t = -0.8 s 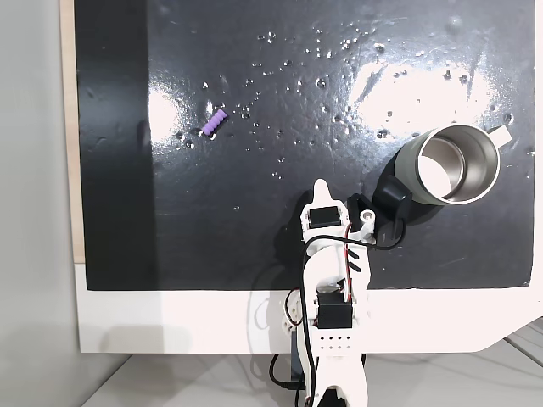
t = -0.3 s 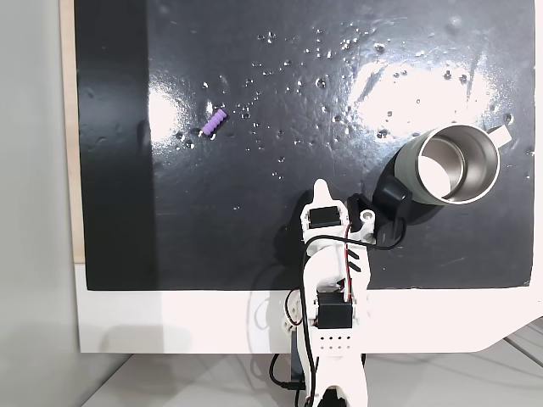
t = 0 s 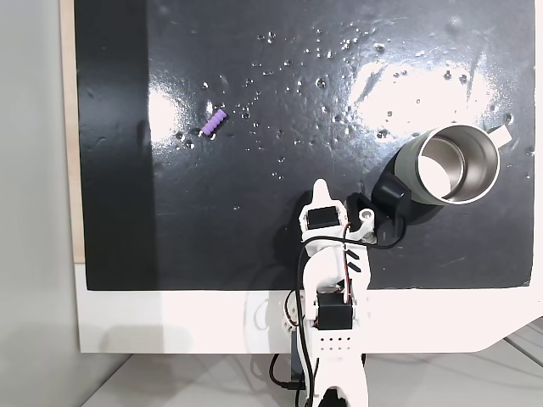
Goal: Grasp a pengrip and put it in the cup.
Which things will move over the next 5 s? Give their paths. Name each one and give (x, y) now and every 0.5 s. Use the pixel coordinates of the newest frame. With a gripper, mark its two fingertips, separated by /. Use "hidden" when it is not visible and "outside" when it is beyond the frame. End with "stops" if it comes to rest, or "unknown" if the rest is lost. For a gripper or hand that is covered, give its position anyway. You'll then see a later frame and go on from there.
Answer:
gripper: (328, 180)/(328, 180) (298, 165)/(298, 165) (249, 141)/(249, 141) (223, 152)/(223, 152) (212, 132)/(212, 132) (225, 128)/(215, 111) (226, 128)/(214, 108) (228, 135)/(227, 133) (225, 132)/(225, 130) (282, 113)/(282, 112) (414, 128)/(414, 127)

